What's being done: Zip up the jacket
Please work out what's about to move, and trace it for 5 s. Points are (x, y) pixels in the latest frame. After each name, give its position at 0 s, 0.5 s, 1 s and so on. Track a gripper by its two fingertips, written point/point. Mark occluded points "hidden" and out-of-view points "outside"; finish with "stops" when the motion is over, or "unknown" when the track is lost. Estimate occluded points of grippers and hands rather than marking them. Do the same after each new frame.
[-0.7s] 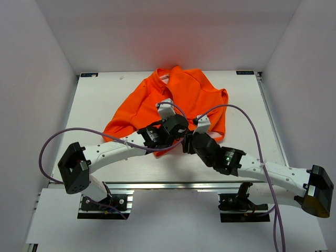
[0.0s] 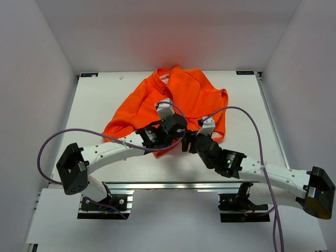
robot's left gripper: (183, 127)/(183, 127) (186, 132)/(186, 132) (186, 132)/(186, 132) (186, 132)/(186, 132) (186, 132)/(186, 132) (183, 135)/(183, 135) (183, 136)/(183, 136) (183, 135)/(183, 135) (186, 133)/(186, 133) stops
robot's right gripper: (182, 137)/(195, 136) (186, 137)/(199, 135) (186, 137)/(193, 135) (190, 136)/(190, 136) (190, 137)/(190, 137) (187, 138)/(187, 138) (188, 140)/(188, 140) (186, 141)/(186, 141) (190, 137)/(190, 137) (189, 141)/(189, 141) (188, 137)/(188, 137)

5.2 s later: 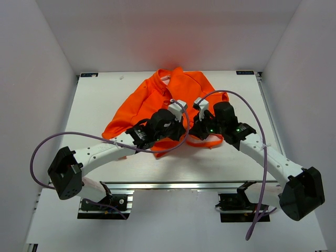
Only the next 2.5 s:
orange jacket: (170, 112) (170, 113) (172, 116) (174, 119) stops
robot's left gripper: (186, 131)/(186, 131) (186, 138)/(186, 138) (177, 154)/(177, 154) (171, 164)/(171, 164) (158, 169)/(172, 168) (146, 132)/(163, 127)
robot's right gripper: (189, 131)/(189, 131) (195, 123)/(195, 123) (191, 103)/(191, 103) (191, 66)/(191, 66) (183, 64)/(196, 61) (215, 57)/(232, 59)

